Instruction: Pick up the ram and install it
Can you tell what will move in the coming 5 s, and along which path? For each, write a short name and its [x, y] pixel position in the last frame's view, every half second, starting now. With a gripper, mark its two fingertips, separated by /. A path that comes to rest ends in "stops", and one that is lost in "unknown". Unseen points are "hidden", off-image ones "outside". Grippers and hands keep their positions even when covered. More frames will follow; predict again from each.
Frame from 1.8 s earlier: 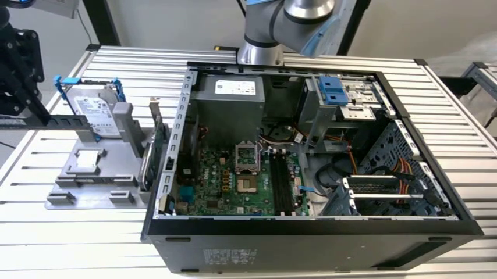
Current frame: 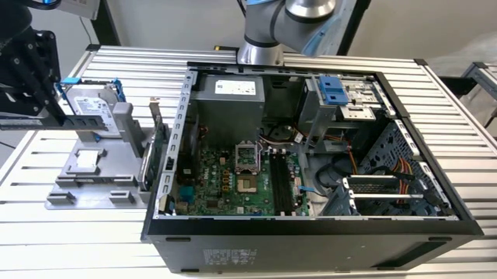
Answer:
RAM stick: [47, 122] [53, 122] [59, 122] [64, 122] [70, 122] [75, 122] [78, 122] [80, 122] [83, 122] [86, 122] [89, 122]
gripper: [58, 121]/[58, 121] [63, 121]/[63, 121] [68, 121]/[68, 121] [73, 121]/[73, 121] [79, 121]/[79, 121] [86, 121]/[86, 121] [89, 121]/[89, 121] [90, 121]/[90, 121] [90, 121]/[90, 121] [93, 121]/[93, 121] [99, 121]/[99, 121]

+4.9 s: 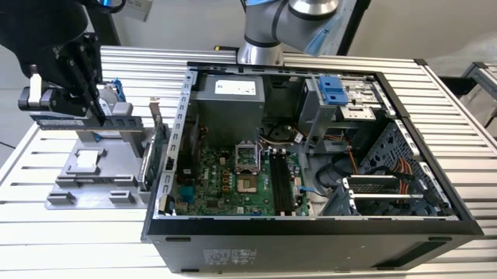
RAM stick: [88, 122] [96, 122] [104, 123] [110, 123] [116, 123] [122, 123] [129, 123] [136, 123] [144, 123] [150, 123] [154, 123]
gripper: [98, 121]/[98, 121] [105, 121]/[105, 121] [113, 121]/[113, 121] [120, 121]/[120, 121] [126, 121]/[126, 121] [132, 122]/[132, 122] [139, 122]/[139, 122] [146, 122]/[146, 122] [153, 122]/[153, 122] [160, 122]/[160, 122] [164, 122]/[164, 122]

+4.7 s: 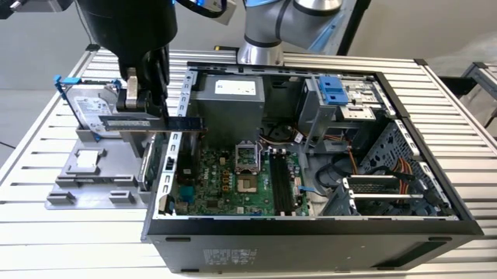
RAM stick: [152, 123] [155, 123] [158, 123] [159, 124] [161, 124] [163, 124] [169, 124] [175, 124] [181, 124] [187, 124] [194, 124]
gripper: [162, 122]/[162, 122] [165, 122]/[165, 122] [166, 122]/[166, 122] [168, 122]/[168, 122] [169, 122]/[169, 122] [171, 122]/[171, 122] [177, 122]/[177, 122] [183, 122]/[183, 122] [190, 122]/[190, 122] [196, 122]/[196, 122] [202, 122]/[202, 122]

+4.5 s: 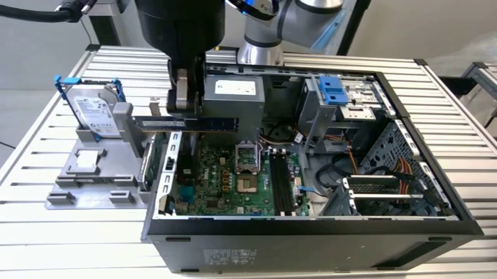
RAM stick: [187, 124] [194, 124] [201, 124] [207, 124] [213, 124] [218, 124] [224, 124] [231, 124] [236, 124] [240, 124] [245, 124]
gripper: [196, 122]/[196, 122] [202, 122]/[202, 122] [208, 122]/[208, 122] [214, 123]/[214, 123] [220, 123]/[220, 123] [226, 123]/[226, 123] [232, 123]/[232, 123] [238, 123]/[238, 123] [244, 123]/[244, 123] [248, 123]/[248, 123] [253, 123]/[253, 123]

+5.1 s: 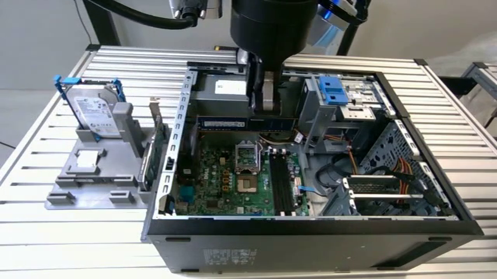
RAM stick: [246, 124] [248, 124] [249, 124] [251, 124] [253, 124] [256, 124] [258, 124] [262, 124] [267, 124] [272, 124] [274, 121]
gripper: [254, 123]/[254, 123] [258, 123]/[258, 123] [259, 123]/[259, 123] [260, 123]/[260, 123] [261, 123]/[261, 123] [263, 123]/[263, 123] [266, 123]/[266, 123] [268, 123]/[268, 123] [273, 123]/[273, 123] [278, 123]/[278, 123] [281, 121]/[281, 121]

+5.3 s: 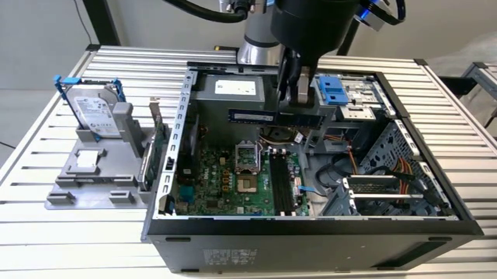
RAM stick: [276, 119] [283, 116] [290, 113] [297, 110] stops
gripper: [282, 118]/[282, 118] [286, 113]/[286, 113] [296, 111]/[296, 111] [303, 109]/[303, 109] stops

